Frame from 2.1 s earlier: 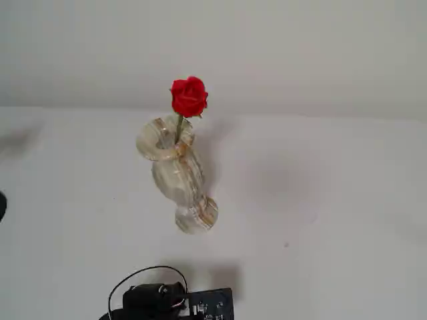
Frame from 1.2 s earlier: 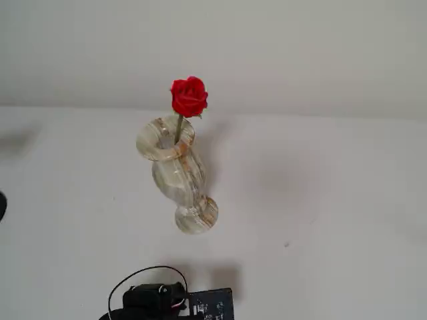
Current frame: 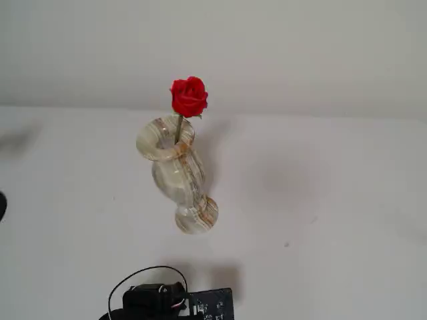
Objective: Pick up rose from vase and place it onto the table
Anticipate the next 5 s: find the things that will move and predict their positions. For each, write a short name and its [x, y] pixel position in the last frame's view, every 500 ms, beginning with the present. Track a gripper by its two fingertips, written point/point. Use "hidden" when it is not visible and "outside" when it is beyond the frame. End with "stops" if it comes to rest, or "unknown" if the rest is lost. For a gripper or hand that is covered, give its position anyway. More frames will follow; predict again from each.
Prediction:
red rose with stem: [183, 117] [183, 117] [183, 117] [183, 117] [183, 117] [187, 119] [207, 127] [232, 137] [263, 245] [269, 253] [279, 252]
black robot gripper: [180, 288]/[175, 288] [173, 258]/[157, 256] [166, 229]/[138, 224] [159, 199]/[120, 192] [200, 137]/[161, 128] [205, 110]/[189, 106] [239, 84]/[225, 83] [282, 56]/[264, 57] [302, 208]/[289, 205] [294, 227]/[284, 225] [295, 228]/[286, 226]

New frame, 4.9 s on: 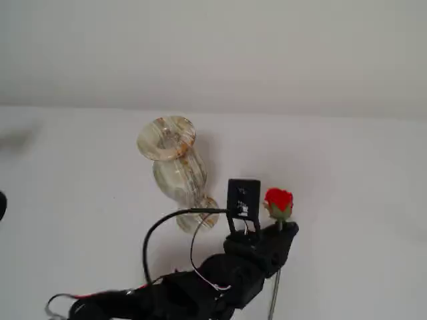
red rose with stem: [278, 251] [279, 254] [266, 254] [269, 255] stops
black robot gripper: [294, 226]/[285, 225] [298, 233]/[283, 229] [297, 229]/[256, 218] [306, 228]/[259, 218] [298, 211]/[253, 201] [270, 202]/[224, 191] [222, 238]/[177, 217] [192, 254]/[176, 248] [192, 281]/[185, 281] [199, 302]/[193, 301] [201, 305]/[195, 305]

